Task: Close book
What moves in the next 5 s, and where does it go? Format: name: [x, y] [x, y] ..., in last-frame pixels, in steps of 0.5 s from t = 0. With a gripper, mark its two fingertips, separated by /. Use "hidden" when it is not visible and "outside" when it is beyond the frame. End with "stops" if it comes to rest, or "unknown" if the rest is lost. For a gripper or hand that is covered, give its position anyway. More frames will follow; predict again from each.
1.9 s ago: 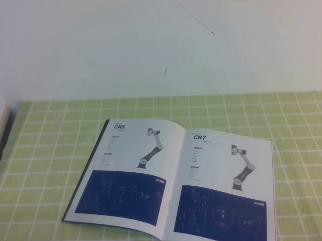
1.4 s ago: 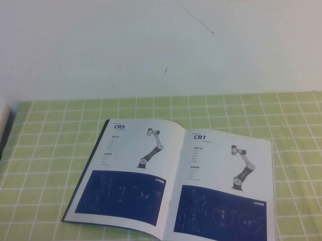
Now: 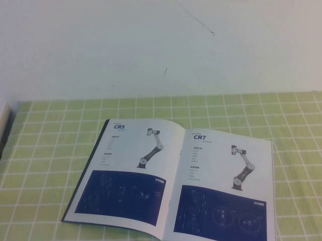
blue robot catalog book: [174, 181] [174, 181] [174, 181] [174, 181] [174, 181] [174, 181] [181, 181] [217, 181] [231, 186] [231, 189] [231, 189]
left gripper: outside outside [44, 161]/[45, 152] [57, 163]/[58, 156] [69, 165]/[72, 160] [80, 168]/[83, 165] [93, 172]/[96, 169] [158, 168]/[161, 163] [156, 138]/[160, 131] [91, 126]/[95, 115] [26, 195]/[28, 186]
right gripper: outside outside [320, 158]/[320, 150] [294, 180]/[292, 172] [267, 202]/[264, 194] [245, 219]/[241, 212] [245, 217]/[241, 210] [250, 205]/[245, 198] [286, 182]/[282, 175] outside outside

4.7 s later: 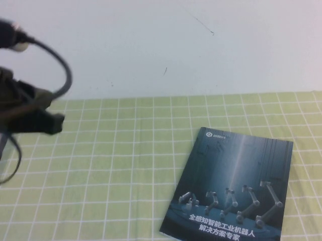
left gripper: [59, 131]/[63, 118] [15, 217]/[16, 209] outside outside outside outside outside outside outside outside outside

